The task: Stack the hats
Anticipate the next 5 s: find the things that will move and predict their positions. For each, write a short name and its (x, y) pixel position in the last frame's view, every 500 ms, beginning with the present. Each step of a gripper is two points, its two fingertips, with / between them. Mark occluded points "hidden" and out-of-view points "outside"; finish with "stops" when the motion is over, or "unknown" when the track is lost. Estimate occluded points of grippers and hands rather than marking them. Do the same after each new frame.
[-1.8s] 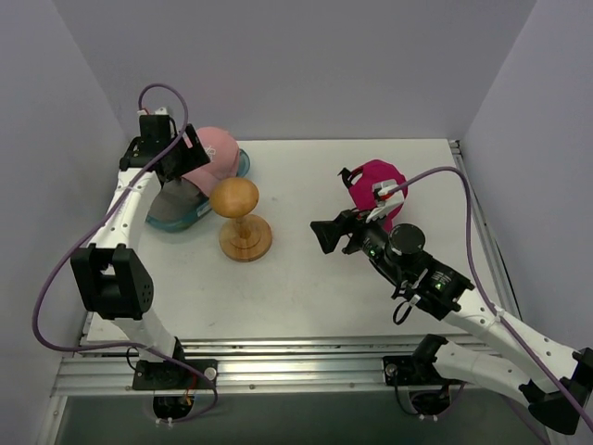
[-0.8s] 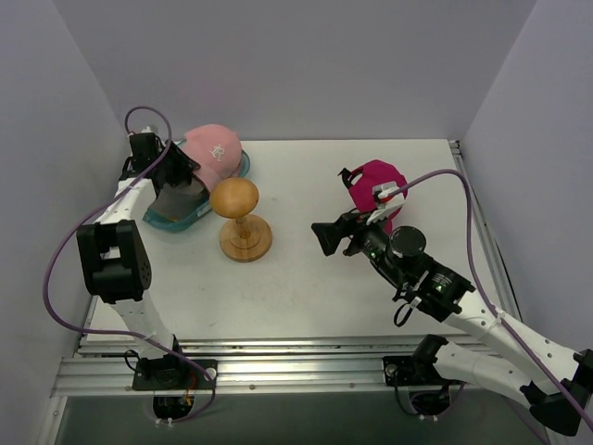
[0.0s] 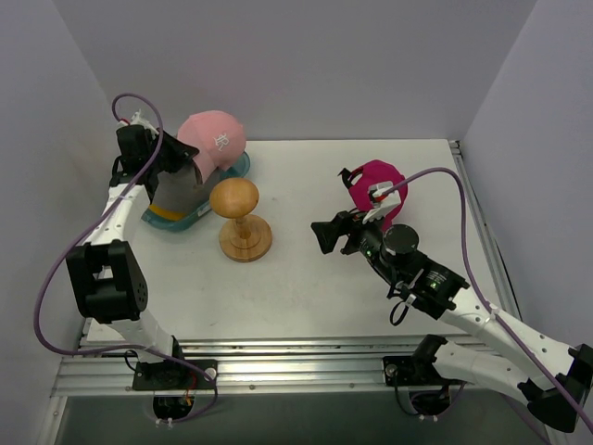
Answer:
light pink cap: (211, 143) (214, 151) (213, 158) (220, 156) (229, 132) (239, 123) (255, 129) (270, 149) (284, 166) (294, 174) (311, 189)
robot's left gripper: (196, 150)/(197, 148) (195, 154)/(199, 150) (190, 159)/(199, 151) (205, 153)/(206, 152) (212, 135)/(212, 135) (208, 121)/(208, 121) (208, 149)/(208, 149) (225, 194)/(225, 194) (232, 210)/(233, 210) (240, 214)/(241, 214) (245, 212)/(249, 226)
robot's right gripper: (313, 224)/(339, 217) (313, 224)/(338, 217) (312, 225)/(338, 218) (312, 226)/(338, 218) (313, 225)/(339, 218) (321, 221)/(348, 216) (331, 197)/(355, 193) (311, 180)/(328, 179) (322, 169)/(335, 175) (322, 168)/(331, 173) (333, 184)/(334, 183)

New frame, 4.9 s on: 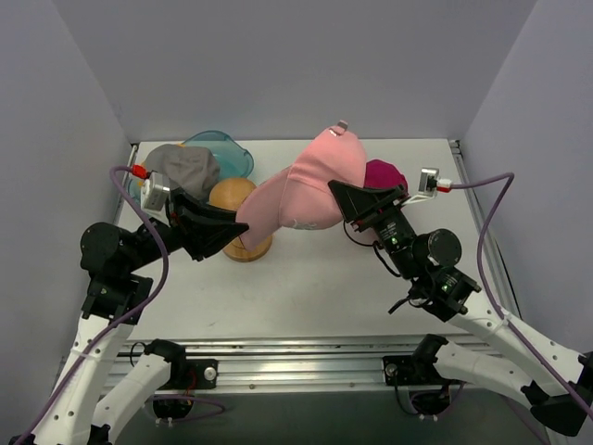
light pink cap: (310, 186) (319, 208) (310, 238) (305, 252) (302, 253) (300, 242) (300, 233) (303, 235) (307, 238) (310, 233) (309, 228)
robot's left gripper: (245, 214)/(248, 223) (237, 176)/(249, 193) (259, 183)/(273, 189) (269, 194)/(283, 198) (282, 202)/(285, 203) (280, 198)/(280, 198) (285, 186)/(285, 187) (301, 191)/(302, 191) (310, 193)/(310, 194) (312, 190)/(312, 191) (314, 190)/(315, 191)
robot's right gripper: (331, 181)/(333, 181) (331, 206)/(333, 203) (317, 241)/(318, 238) (309, 254)/(309, 251) (308, 253)/(308, 251) (307, 250)/(318, 228) (320, 220)/(339, 213) (322, 224)/(339, 226) (324, 229)/(334, 231) (323, 232)/(332, 234) (330, 235)/(338, 237)

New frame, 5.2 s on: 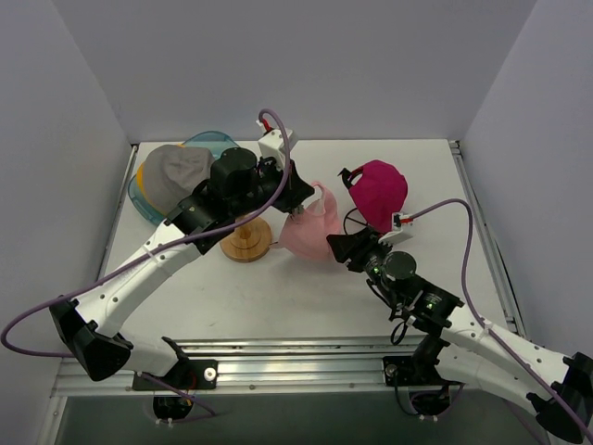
light pink cap: (309, 226) (306, 224) (304, 224) (308, 230) (305, 227) (302, 229) (310, 224) (326, 221) (356, 224) (381, 235) (385, 229)
robot's left gripper: (313, 189)/(313, 189) (309, 184)/(309, 184) (308, 185)/(309, 185) (303, 189)/(304, 189) (309, 187)/(310, 188) (316, 187)/(316, 187) (318, 184)/(318, 184) (317, 188)/(317, 188) (311, 193)/(325, 202) (317, 194)/(333, 206) (314, 199)/(332, 212)
robot's right gripper: (329, 237)/(337, 239) (327, 237)/(333, 239) (330, 238)/(330, 238) (338, 234)/(344, 236) (327, 235)/(335, 239) (325, 238)/(331, 242) (330, 240)/(330, 240) (350, 238)/(350, 238) (386, 225)/(386, 225) (422, 229)/(422, 229) (416, 225)/(416, 225)

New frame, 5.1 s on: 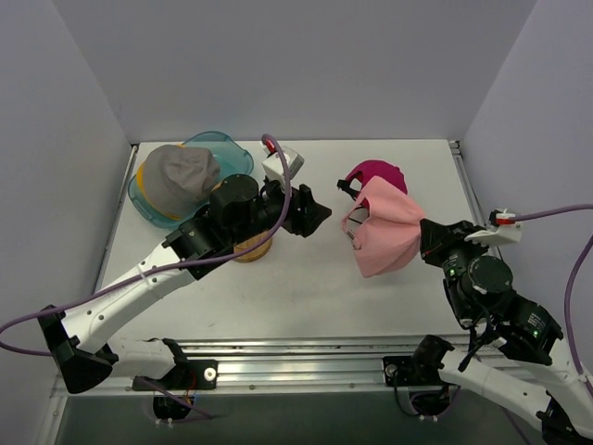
light pink cap: (385, 228) (410, 204) (416, 187) (415, 184) (415, 181) (406, 180) stops
robot's left gripper: (313, 198)/(332, 211) (322, 192)/(345, 201) (327, 187)/(349, 191) (323, 182)/(344, 183) (334, 189)/(355, 190) (342, 189)/(349, 189) (340, 190)/(340, 190) (339, 190)/(356, 189) (350, 193)/(367, 191) (359, 192)/(365, 191) (357, 197)/(357, 197)
robot's right gripper: (420, 219)/(420, 219) (442, 197)/(442, 197) (451, 180)/(451, 180) (456, 166)/(456, 166) (437, 163)/(437, 163) (432, 160)/(432, 160) (437, 160)/(437, 160) (439, 162)/(439, 162) stops

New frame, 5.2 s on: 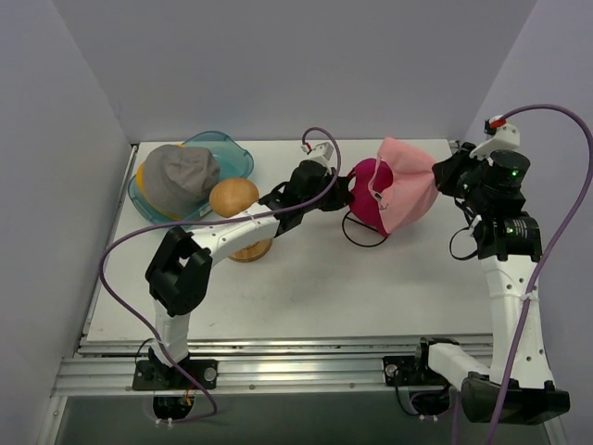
light pink cap: (406, 184) (403, 184) (399, 184) (397, 185) (396, 185) (395, 186) (396, 187) (397, 187) (397, 183) (392, 189) (389, 193)
robot's left gripper: (353, 196)/(353, 196) (343, 196)/(352, 195) (332, 181)/(350, 181) (356, 175)/(373, 178) (351, 182)/(368, 185) (355, 179)/(370, 182) (363, 181)/(363, 181) (369, 176)/(369, 176) (374, 152)/(374, 152) (362, 161)/(362, 161) (360, 167)/(360, 167)
robot's right gripper: (436, 166)/(436, 166) (430, 165)/(430, 165) (428, 165)/(428, 165) (425, 168)/(425, 168) (424, 170)/(424, 170) (424, 171)/(424, 171) (424, 172)/(424, 172) (429, 176)/(429, 176) (430, 174)/(430, 174) (422, 170)/(424, 170) (413, 161)/(416, 162)

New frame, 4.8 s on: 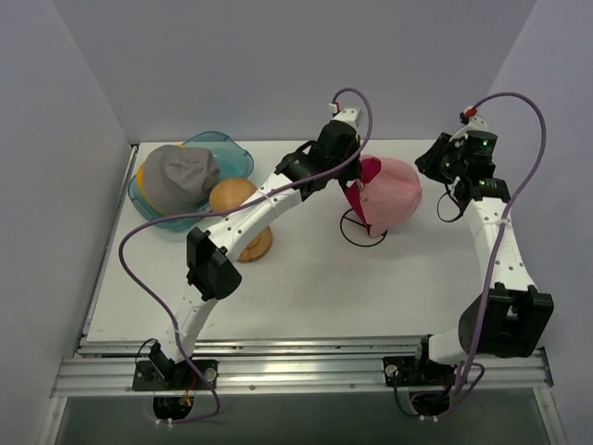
light pink cap: (389, 193) (389, 193) (389, 192) (389, 192) (390, 193) (392, 193) (392, 188) (382, 189) (375, 188) stops
robot's left gripper: (360, 166)/(360, 166) (359, 168)/(359, 168) (358, 169)/(358, 169) (359, 169)/(359, 169) (359, 170)/(359, 170) (358, 171)/(358, 171) (359, 168)/(359, 168) (347, 170)/(348, 170) (339, 169)/(339, 169) (334, 178)/(335, 178) (334, 179)/(334, 179)
robot's right gripper: (418, 160)/(420, 161) (414, 167)/(419, 169) (420, 177)/(425, 181) (418, 178)/(423, 181) (419, 184)/(420, 185) (424, 173)/(426, 174) (423, 166)/(424, 167) (406, 170)/(408, 171) (401, 168)/(406, 171) (409, 165)/(417, 170) (403, 173)/(413, 178)

